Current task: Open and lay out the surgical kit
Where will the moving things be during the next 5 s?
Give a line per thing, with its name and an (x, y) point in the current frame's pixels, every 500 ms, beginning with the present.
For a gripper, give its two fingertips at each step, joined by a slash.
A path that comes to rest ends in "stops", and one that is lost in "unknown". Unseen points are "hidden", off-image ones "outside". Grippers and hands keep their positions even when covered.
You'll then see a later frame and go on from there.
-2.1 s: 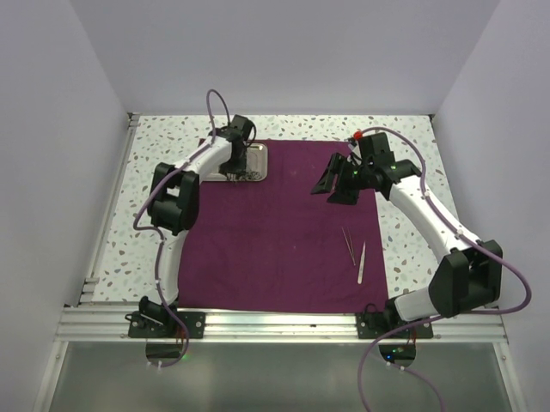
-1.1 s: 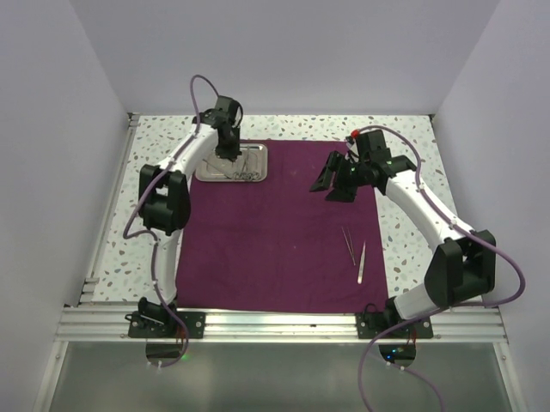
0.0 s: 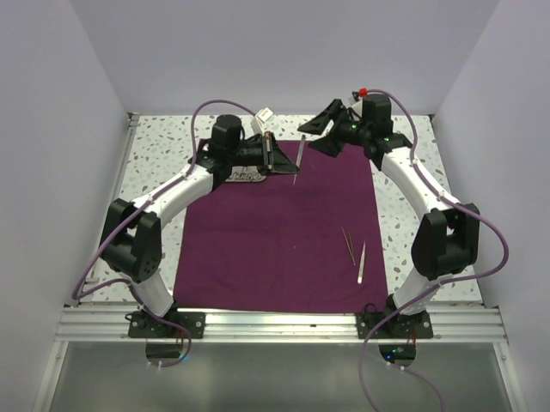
broad steel tweezers: (299, 160) (300, 164) (310, 185) (351, 240) (357, 255) stops
robot's left gripper: (299, 170)/(299, 170) (301, 171)/(301, 171) (290, 167)/(306, 163) (235, 168)/(259, 164) (227, 161)/(252, 158) (222, 155)/(241, 155) (238, 159)/(253, 161) (249, 161)/(249, 161) (248, 160)/(248, 160) (245, 146)/(245, 146) (244, 156)/(244, 156)
robot's right gripper: (299, 129)/(308, 144) (298, 143)/(299, 144) (312, 166)/(312, 166) (355, 236)/(355, 236) (357, 237)/(366, 238) (354, 215)/(374, 220) (354, 213)/(375, 218) (354, 215)/(374, 219) (353, 215)/(373, 219) (351, 215)/(371, 219) (352, 220)/(372, 224)

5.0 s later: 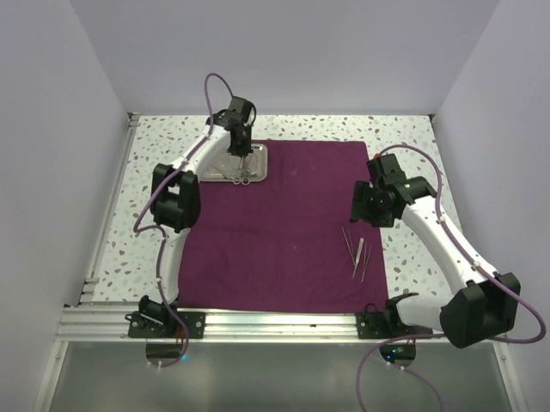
ring-handled steel forceps: (242, 171) (250, 182) (274, 213) (293, 250) (295, 257) stops
slender steel scissors: (242, 169) (241, 174) (241, 176) (241, 176) (241, 176) (241, 176) (241, 176) (240, 174) (246, 175) (270, 208) (289, 249)
robot's left gripper: (244, 156)/(244, 156) (241, 169)/(241, 169) (284, 203)/(284, 203) (294, 240)/(296, 240) (291, 213)/(311, 214) (237, 163)/(253, 163) (233, 172)/(246, 172) (240, 178)/(240, 178) (244, 167)/(244, 167) (276, 218)/(276, 218) (292, 251)/(297, 251)
robot's right gripper: (352, 220)/(372, 224) (354, 226)/(374, 230) (355, 220)/(375, 226) (355, 230)/(376, 236) (352, 225)/(373, 231) (350, 214)/(371, 220) (350, 214)/(371, 219) (351, 214)/(372, 219) (351, 212)/(373, 218) (354, 216)/(376, 222) (353, 232)/(374, 238)

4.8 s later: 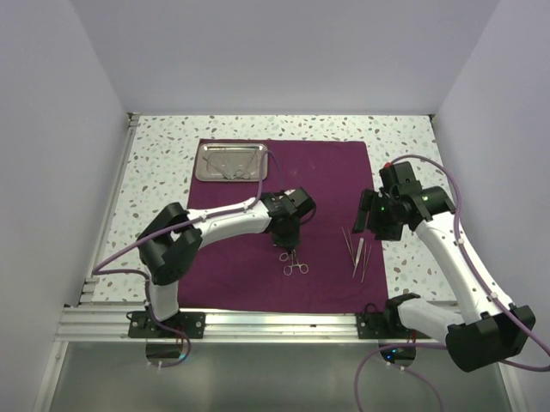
robot's left gripper: (291, 248)/(291, 248) (292, 240)/(307, 241) (245, 162)/(272, 160) (242, 153)/(266, 156) (246, 148)/(267, 150) (237, 145)/(255, 143) (241, 149)/(257, 149) (250, 149)/(259, 150) (251, 148)/(257, 148) (254, 150)/(255, 150) (256, 158)/(256, 158)
robot's right gripper: (354, 230)/(375, 236) (353, 231)/(374, 237) (355, 223)/(377, 229) (356, 220)/(377, 226) (355, 222)/(376, 227) (355, 219)/(376, 224) (354, 219)/(375, 224) (355, 219)/(376, 224) (354, 220)/(375, 225) (353, 221)/(374, 226) (354, 224)/(375, 230)

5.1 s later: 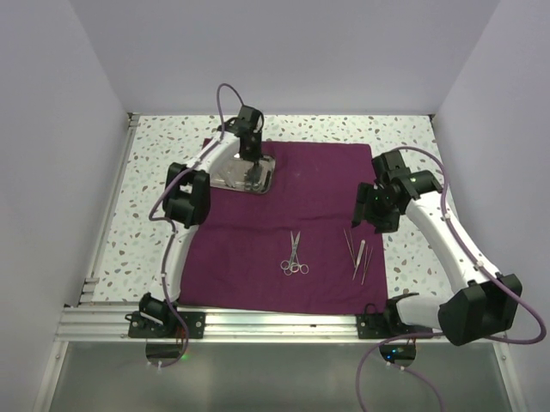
steel surgical scissors: (253, 175) (267, 201) (280, 227) (289, 246) stops
robot's left gripper: (258, 162)/(258, 162) (258, 163)/(258, 163) (261, 180)/(262, 180) (294, 224)/(294, 224) (286, 217)/(302, 217) (227, 163)/(243, 159) (210, 164)/(224, 160) (209, 165)/(221, 162) (215, 161)/(219, 160) (217, 158)/(217, 158) (221, 152)/(221, 152)
robot's right gripper: (354, 225)/(375, 230) (355, 226)/(376, 232) (355, 226)/(376, 232) (355, 235)/(375, 241) (354, 237)/(375, 242) (352, 226)/(373, 232) (348, 221)/(370, 227) stops

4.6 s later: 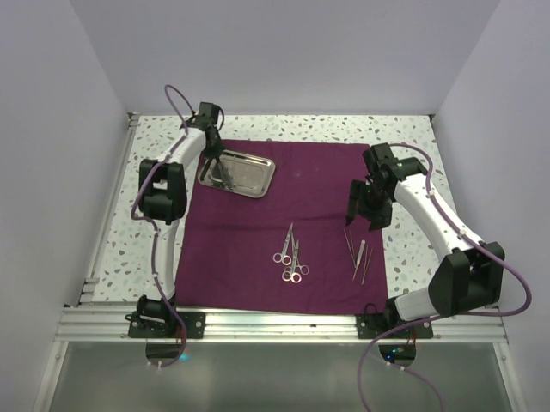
flat steel scalpel handle: (223, 173) (225, 163) (226, 156) (230, 171) (229, 171) (229, 171) (226, 164) (222, 153) (227, 208) (232, 251) (235, 256)
robot's left gripper: (217, 157)/(217, 157) (220, 145)/(220, 145) (219, 149)/(220, 149) (214, 161)/(226, 158) (219, 150)/(231, 147) (221, 155)/(229, 153) (223, 152)/(223, 152) (224, 147)/(224, 147) (242, 192)/(242, 192) (229, 243)/(240, 243) (213, 185)/(234, 179)
robot's right gripper: (348, 223)/(369, 228) (347, 222)/(368, 228) (346, 226)/(366, 232) (350, 234)/(371, 240) (356, 238)/(377, 245) (354, 238)/(375, 245) (352, 231)/(373, 237) (349, 228)/(370, 234) (344, 232)/(364, 238) (346, 247)/(366, 253) (348, 245)/(368, 250)

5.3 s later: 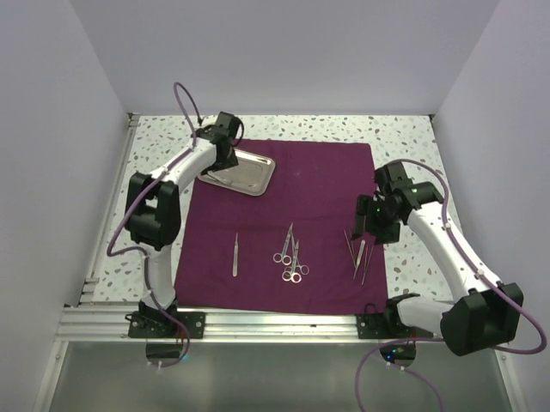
robot's left gripper: (206, 172)/(225, 167) (204, 169)/(221, 164) (204, 173)/(219, 168) (207, 170)/(219, 165) (213, 166)/(213, 166) (213, 161)/(213, 161) (209, 145)/(213, 144) (207, 160)/(215, 157) (207, 163)/(214, 161) (209, 161)/(212, 160) (208, 164)/(210, 163)

